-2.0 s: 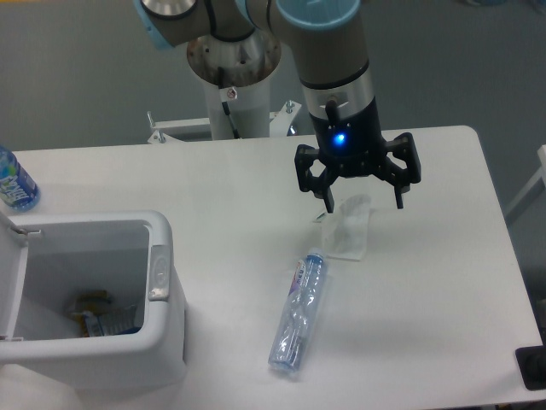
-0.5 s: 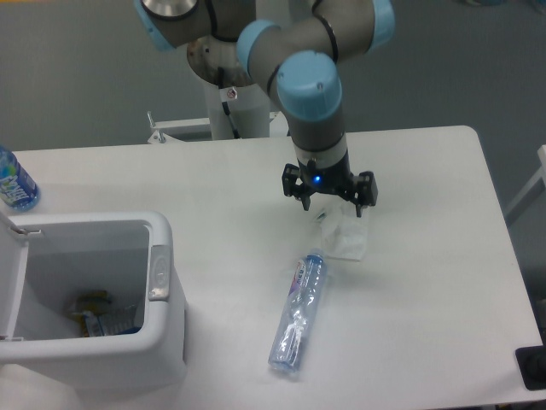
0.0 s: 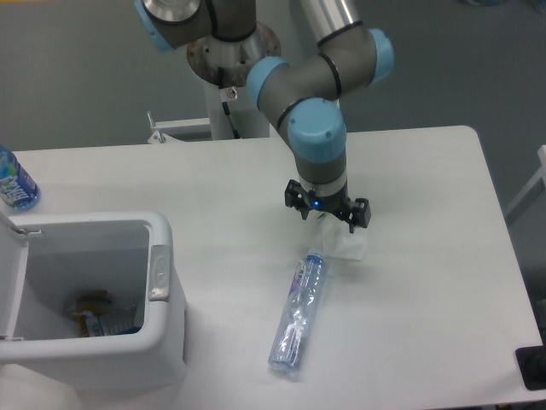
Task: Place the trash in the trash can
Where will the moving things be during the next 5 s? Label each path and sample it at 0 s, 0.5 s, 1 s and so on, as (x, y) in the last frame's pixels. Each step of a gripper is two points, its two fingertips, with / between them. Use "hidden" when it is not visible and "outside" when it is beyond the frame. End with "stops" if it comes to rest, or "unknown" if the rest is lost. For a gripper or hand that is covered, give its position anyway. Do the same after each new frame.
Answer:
white plastic wrapper: (346, 229) (346, 229) (346, 229) (358, 236) (355, 247) (263, 258) (156, 266) (105, 288) (104, 319) stops
gripper: (352, 228)/(309, 216) (352, 229)/(311, 215) (337, 223)/(336, 223) (343, 214)/(343, 214) (341, 224)/(341, 224) (271, 221)/(271, 221) (110, 226)/(110, 226) (119, 232)/(39, 209) (282, 242)/(210, 237) (356, 314)/(297, 314) (339, 346)/(288, 336)

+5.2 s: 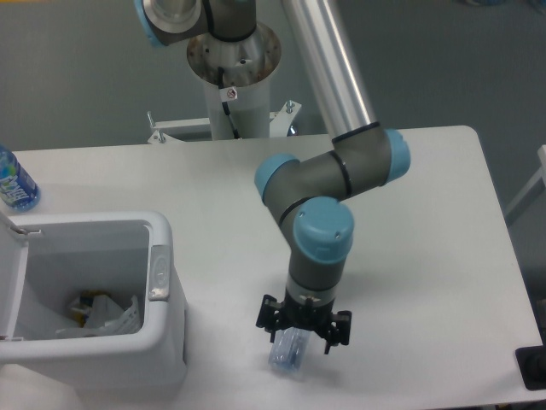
clear plastic bottle: (299, 313) (299, 313) (299, 313) (302, 315) (303, 317) (319, 317) (356, 317) (296, 297) (161, 288) (56, 293) (96, 309)
gripper: (324, 348)/(274, 337) (314, 352)/(267, 340) (318, 356)/(272, 345) (308, 355)/(276, 347) (309, 357)/(278, 350) (312, 355)/(285, 347) (385, 351)/(345, 352) (331, 337)/(278, 339) (173, 320)/(115, 315) (61, 328)/(4, 316) (92, 321)/(7, 304)

